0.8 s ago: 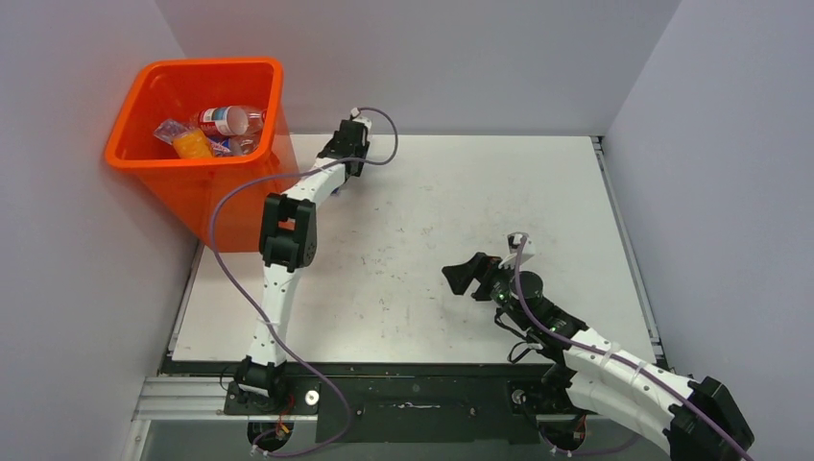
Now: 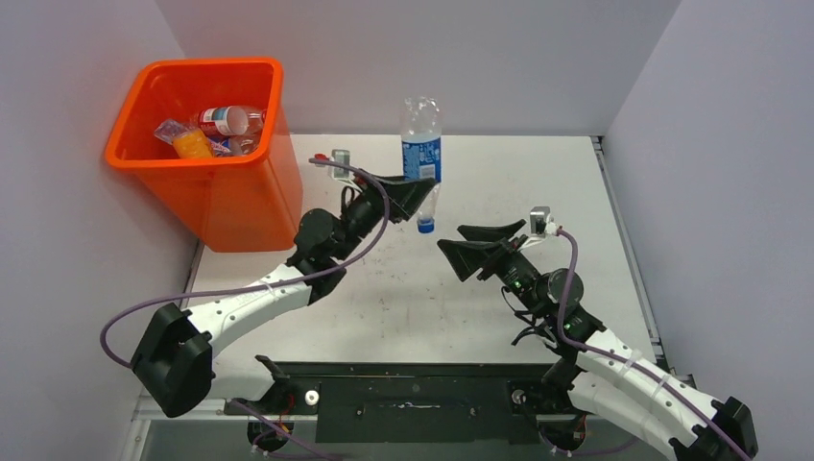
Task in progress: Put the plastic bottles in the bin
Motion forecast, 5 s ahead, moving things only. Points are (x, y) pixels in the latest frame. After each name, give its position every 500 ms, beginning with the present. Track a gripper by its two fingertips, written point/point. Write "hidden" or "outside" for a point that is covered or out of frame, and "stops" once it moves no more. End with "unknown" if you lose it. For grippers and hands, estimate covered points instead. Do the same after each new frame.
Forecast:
clear plastic bottle with blue label and cap: (422, 159) (414, 170) (409, 178) (406, 179) (403, 184) (396, 202) (391, 243) (382, 258) (379, 256) (337, 196) (222, 74)
robot's left gripper: (424, 174)/(432, 177) (416, 183)/(421, 188) (419, 198)/(421, 204) (422, 204)/(424, 211) (415, 201)/(419, 209) (336, 192)/(374, 233) (365, 230)/(370, 268) (394, 239)/(379, 270) (399, 246)/(392, 263) (360, 191)/(374, 211) (205, 62)/(241, 57)
robot's right gripper: (440, 240)/(459, 226) (405, 254)/(424, 225) (396, 253)/(412, 236) (402, 257)/(426, 230) (405, 249)/(412, 240) (422, 262)/(431, 251) (426, 298)/(436, 289) (423, 307)/(431, 298) (417, 315)/(435, 292) (449, 278)/(469, 246) (447, 267)/(472, 242)

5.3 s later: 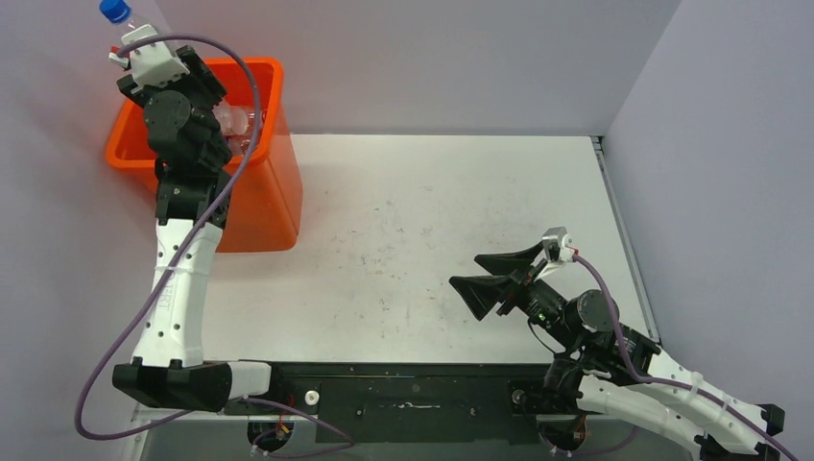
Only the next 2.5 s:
clear plastic bottle with blue label and cap: (158, 59) hidden hidden (234, 136) stops
robot's left gripper: (159, 73)/(189, 58) (153, 68)/(202, 42) (242, 76)/(304, 67) (322, 230)/(364, 238) (307, 257)/(345, 270) (265, 251)/(302, 248)
robot's right gripper: (449, 277)/(473, 256) (460, 275)/(483, 257) (466, 257)/(495, 244) (483, 224)/(520, 234) (495, 241)/(536, 254) (529, 235)/(565, 247)

